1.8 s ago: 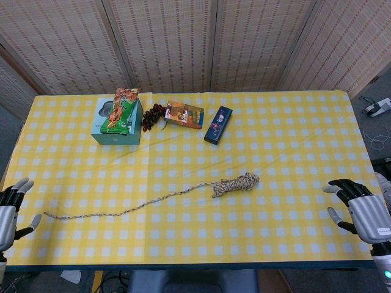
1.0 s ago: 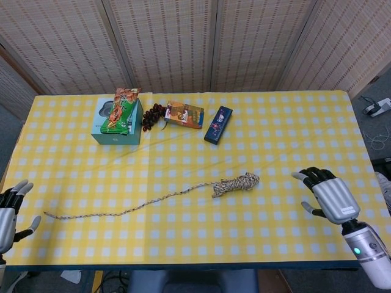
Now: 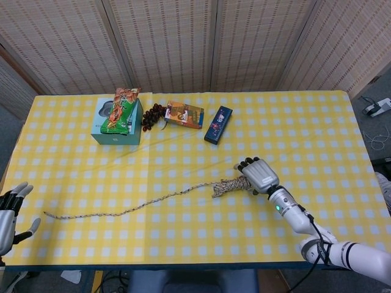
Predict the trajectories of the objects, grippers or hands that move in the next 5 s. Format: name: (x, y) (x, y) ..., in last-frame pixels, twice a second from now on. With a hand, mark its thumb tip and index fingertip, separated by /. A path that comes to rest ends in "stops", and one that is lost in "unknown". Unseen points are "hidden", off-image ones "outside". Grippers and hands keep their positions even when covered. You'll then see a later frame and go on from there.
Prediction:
coiled speckled rope: (214, 187) (214, 187) (214, 187) (214, 185) (211, 182) (210, 182) (209, 180) (208, 178) stops
left robot hand: (39, 219)/(32, 186) (40, 219)/(33, 187) (39, 219)/(32, 187) (40, 211)/(34, 179) (50, 202)/(49, 174) (63, 199)/(65, 180) (72, 204)/(75, 190) (81, 211)/(84, 198) (90, 216)/(93, 204) (95, 216)/(97, 207) (96, 216)/(97, 208)
right robot hand: (250, 190)/(235, 167) (245, 192)/(232, 171) (242, 191)/(233, 174) (241, 187)/(234, 171) (238, 184)/(233, 169) (237, 184)/(233, 169) (237, 182)/(232, 167) stops

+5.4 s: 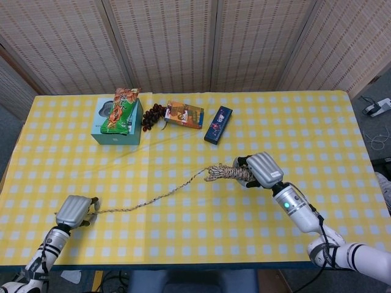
coiled speckled rope: (210, 176) (211, 176) (211, 175) (209, 174) (197, 169) (174, 162) (161, 161) (151, 169) (144, 180) (144, 186) (146, 187)
left robot hand: (96, 215)/(97, 209) (96, 214)/(97, 211) (96, 214)/(97, 212) (92, 208)/(93, 206) (87, 189)/(88, 186) (99, 170)/(100, 167) (124, 164)/(125, 160) (144, 152)/(145, 148) (153, 135)/(154, 131) (146, 121)/(147, 117) (127, 113)/(127, 108)
right robot hand: (238, 179)/(233, 164) (238, 179)/(234, 164) (238, 178)/(235, 164) (236, 177)/(234, 162) (222, 174)/(220, 159) (193, 169)/(190, 154) (172, 169)/(170, 154) (159, 176)/(157, 161) (150, 188)/(147, 173) (148, 196)/(144, 182) (151, 199)/(146, 184)

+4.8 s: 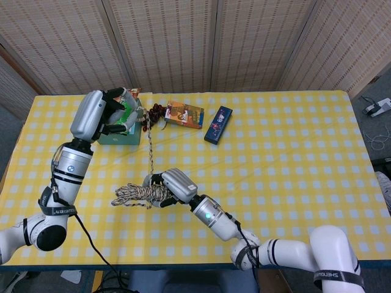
coiled speckled rope: (144, 188) (149, 184) (152, 175) (162, 164) (174, 147) (177, 137) (171, 138) (163, 146) (159, 147) (153, 152) (146, 164)
left robot hand: (136, 113)/(136, 108) (110, 115)/(109, 110) (88, 125)/(88, 121) (76, 131)/(75, 127) (75, 133)/(75, 129) (89, 141)/(89, 137) (119, 153)/(120, 148) (142, 154)/(142, 149) (146, 148)/(147, 143) (144, 144)/(146, 139) (139, 135)/(141, 129)
right robot hand: (148, 200)/(144, 185) (155, 197)/(151, 180) (163, 190)/(160, 169) (171, 178)/(171, 157) (181, 160)/(185, 140) (183, 148)/(188, 130) (177, 147)/(181, 131) (167, 153)/(170, 138) (162, 154)/(164, 139) (158, 161)/(160, 146) (153, 174)/(152, 159)

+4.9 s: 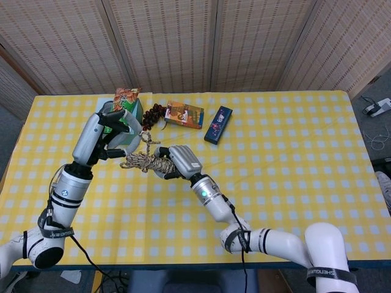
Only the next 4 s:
coiled speckled rope: (148, 161) (141, 180) (138, 190) (138, 191) (145, 178) (153, 166) (167, 166) (185, 169) (206, 169)
left robot hand: (139, 137)/(141, 132) (137, 123)/(139, 119) (131, 119)/(132, 114) (120, 121)/(120, 116) (108, 132)/(108, 127) (102, 140)/(101, 133) (91, 146)/(89, 126) (70, 152)/(66, 128) (53, 164)/(47, 139)
right robot hand: (155, 170)/(154, 155) (148, 190)/(144, 175) (145, 200)/(140, 185) (144, 202)/(140, 186) (151, 189)/(149, 172) (157, 177)/(158, 159) (167, 174)/(167, 156) (190, 176)/(187, 159) (213, 176)/(209, 159)

